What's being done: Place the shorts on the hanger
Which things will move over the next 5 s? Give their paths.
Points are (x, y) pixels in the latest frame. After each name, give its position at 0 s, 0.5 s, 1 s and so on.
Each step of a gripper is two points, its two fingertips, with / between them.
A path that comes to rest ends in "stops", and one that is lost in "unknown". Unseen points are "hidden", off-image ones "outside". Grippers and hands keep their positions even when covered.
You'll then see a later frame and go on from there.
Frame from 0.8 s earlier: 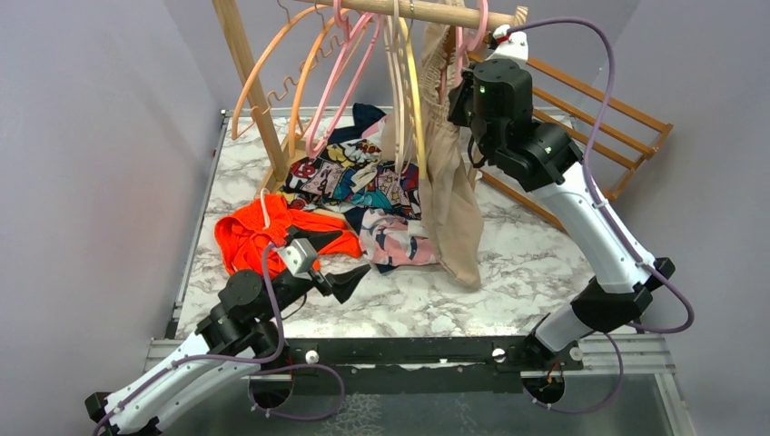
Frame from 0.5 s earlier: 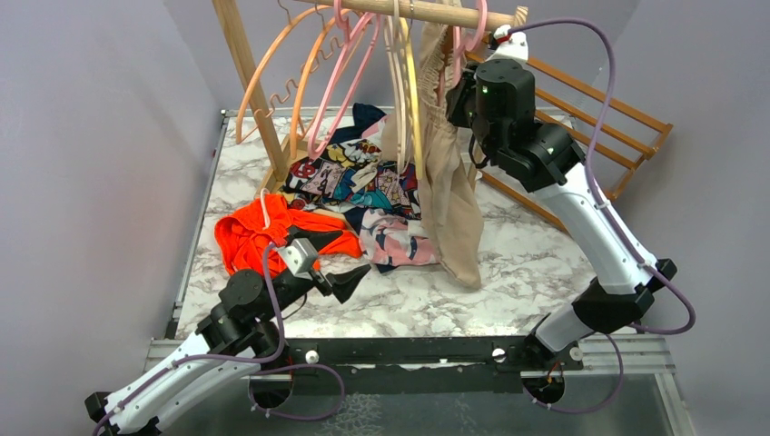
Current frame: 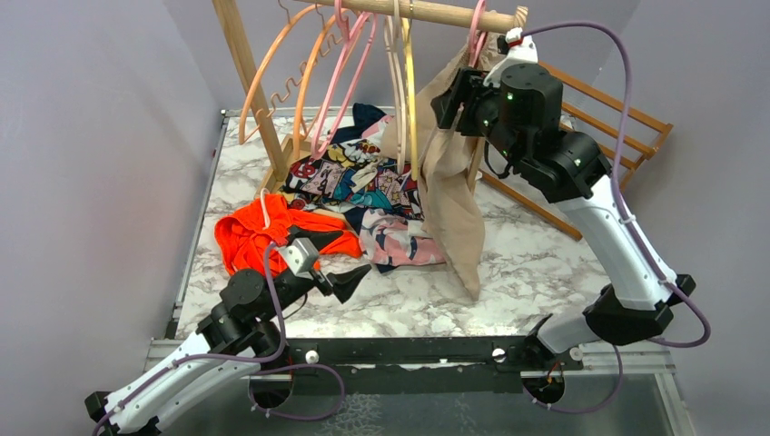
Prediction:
beige drawstring shorts: (448, 157) (451, 161) (452, 161) (452, 163) (439, 188) (438, 192) (441, 188) (443, 188) (446, 180) stops
robot's left gripper: (345, 232)/(371, 264) (348, 221)/(375, 254) (354, 220)/(382, 251) (346, 228)/(374, 256) stops
robot's right gripper: (434, 101)/(463, 103) (448, 149)/(481, 141) (451, 195)/(483, 185) (442, 219)/(457, 212) (454, 176)/(454, 175) (442, 219)/(467, 202) (468, 168)/(501, 152) (470, 139)/(486, 136) (484, 125)/(486, 125) (494, 125)/(496, 124) (480, 131)/(504, 133)

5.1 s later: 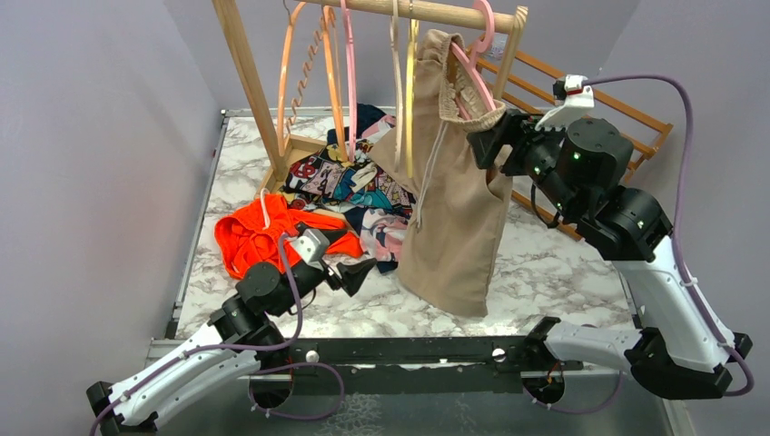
pink plastic hanger: (472, 69) (472, 69) (472, 69) (471, 67) (473, 66) (479, 65) (485, 68) stops
robot's left gripper: (348, 230)/(376, 258) (343, 229)/(372, 255) (329, 224)/(362, 245) (328, 224)/(361, 245) (329, 224)/(362, 246) (328, 224)/(361, 246) (328, 224)/(361, 246) (327, 224)/(360, 245) (313, 223)/(349, 238) (300, 225)/(338, 227) (291, 228)/(328, 224)
robot's right gripper: (472, 133)/(507, 134) (491, 139)/(529, 128) (480, 112)/(510, 107) (471, 90)/(502, 87) (476, 91)/(488, 90) (488, 91)/(489, 91) (492, 95)/(493, 95) (475, 106)/(518, 107) (536, 162)/(577, 155) (528, 177)/(569, 176) (546, 171)/(585, 185)

